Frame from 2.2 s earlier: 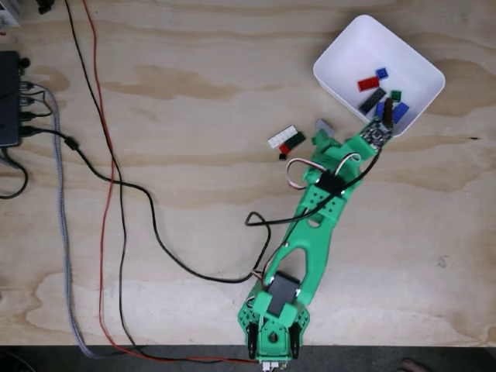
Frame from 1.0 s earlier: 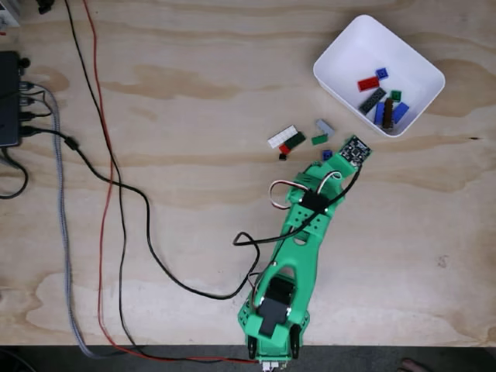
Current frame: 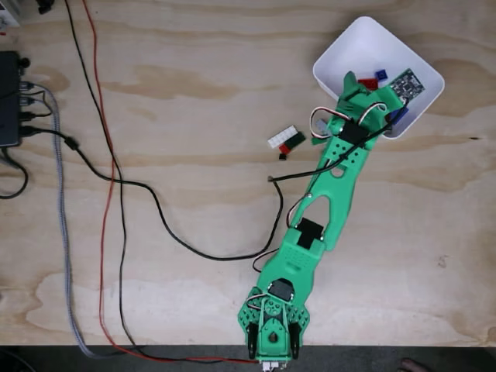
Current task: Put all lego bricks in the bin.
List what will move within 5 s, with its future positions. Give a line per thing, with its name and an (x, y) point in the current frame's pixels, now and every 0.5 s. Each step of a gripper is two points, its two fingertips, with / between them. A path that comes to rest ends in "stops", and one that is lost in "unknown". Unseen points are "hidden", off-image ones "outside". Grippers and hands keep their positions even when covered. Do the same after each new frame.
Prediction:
white lego plate: (282, 136) hidden hidden hidden hidden hidden (303, 122) stops
small red lego brick: (284, 149) hidden hidden (348, 202) (348, 202) (348, 202) (348, 202) (348, 202) (348, 202) (348, 202) hidden
light gray lego brick: (325, 128) (325, 128) (325, 128) hidden hidden hidden (335, 127) (335, 127) (335, 127) (335, 127) hidden
gripper: (375, 99)/(362, 78) (306, 142)/(290, 125) (297, 147)/(283, 130) (302, 146)/(302, 146) (394, 101)/(390, 94) (354, 168)/(343, 151) (337, 168)/(329, 157) (332, 168)/(323, 157) (341, 162)/(333, 156) (341, 161)/(338, 157) (389, 72)/(385, 68)

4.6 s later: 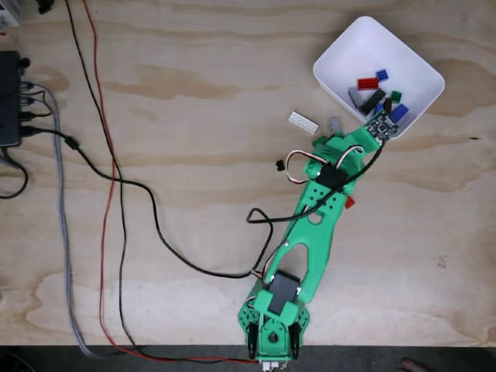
gripper: (351, 142)/(348, 138) (395, 78)/(391, 74) (354, 137)/(341, 122) (353, 212)/(343, 197) (359, 208)/(350, 194) (356, 207)/(350, 199) (361, 205)/(358, 201) (365, 185)/(361, 180) (377, 211)/(364, 191) (369, 210)/(362, 193) (369, 204)/(367, 200)

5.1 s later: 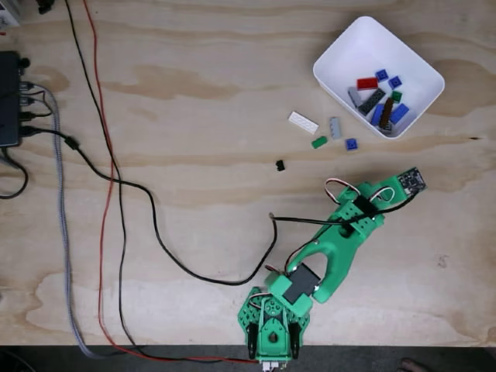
small blue lego brick: (351, 144) hidden hidden hidden (351, 144) hidden hidden hidden hidden hidden (354, 157)
gripper: (368, 205)/(366, 200) (372, 133)/(370, 128) (415, 88)/(404, 73) (336, 144)/(315, 127) (339, 144)/(319, 135) (352, 136)/(336, 129) (349, 134)/(349, 134) (352, 124)/(338, 116) (365, 124)/(352, 115) (360, 125)/(347, 118) (351, 126)/(350, 126)

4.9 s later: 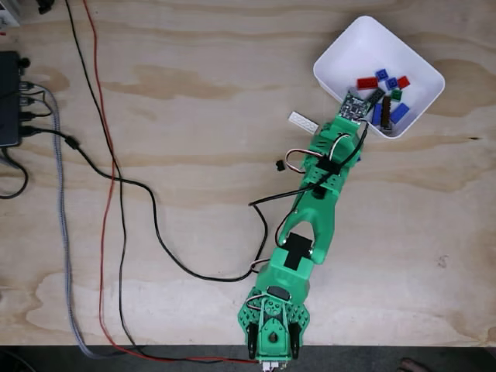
white plastic bin: (379, 77) (379, 77) (379, 77) (379, 77) (379, 77) (379, 77) (379, 77) (350, 111) (349, 117) (347, 123) (347, 124)
white lego plate: (303, 122) (299, 121) (295, 120) (293, 119) (293, 119) (293, 119) (293, 119) (293, 119) (287, 122) (280, 124) (279, 125)
small red lego brick: (403, 82) (403, 82) (403, 82) (403, 82) (403, 82) (403, 82) hidden (383, 122) (375, 132) (367, 143) (365, 145)
green lego brick: hidden hidden hidden hidden hidden hidden (315, 144) hidden hidden (290, 156) (290, 156)
light gray lego brick: hidden hidden hidden hidden hidden hidden hidden (344, 120) (339, 127) (334, 134) (332, 135)
gray lego brick: (355, 97) (355, 97) (355, 97) (355, 97) (355, 97) (355, 97) (355, 97) (332, 121) (324, 128) (317, 134) (315, 136)
small blue lego brick: (391, 84) (391, 84) (391, 84) (391, 84) (391, 84) (391, 84) hidden (371, 118) (364, 128) (357, 138) (356, 140)
small blue lego brick: (354, 157) (354, 157) (354, 157) (354, 157) (354, 157) (354, 157) hidden hidden hidden hidden (326, 191)
gripper: (352, 123)/(348, 122) (349, 130)/(338, 124) (345, 121)/(332, 114) (329, 110)/(316, 105) (330, 118)/(319, 113) (315, 100)/(310, 98) (396, 85)/(385, 77) (343, 153)/(328, 142) (381, 168)/(367, 153) (349, 189)/(332, 172) (339, 209)/(333, 201)

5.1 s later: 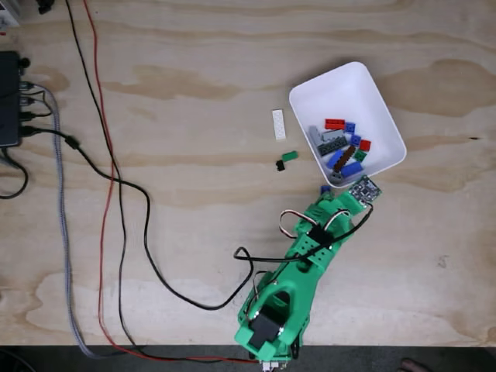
white plastic bin: (347, 124) (355, 102) (357, 91) stops
small red lego brick: (365, 145) (374, 118) (378, 104) (378, 101) (378, 101) (378, 101) (378, 101) (378, 101) (378, 101) (378, 101) hidden
light gray lego brick: (332, 135) (341, 115) (344, 106) stops
gray lego brick: (315, 136) (325, 121) (328, 114) stops
small blue lego brick: (356, 140) (364, 115) (367, 103) (367, 100) (367, 100) (367, 100) (367, 100) (367, 100) (367, 100) (367, 100) hidden
small blue lego brick: (326, 191) (326, 191) (301, 186) (250, 191) hidden hidden hidden hidden hidden (333, 114) hidden
gripper: (348, 200)/(341, 193) (381, 172)/(375, 165) (349, 207)/(339, 198) (330, 181)/(317, 174) (269, 179)/(255, 173) (250, 200)/(236, 193) (249, 199)/(237, 192) (247, 191)/(237, 184) (249, 191)/(245, 188) (350, 110)/(347, 106) (376, 109)/(363, 93)

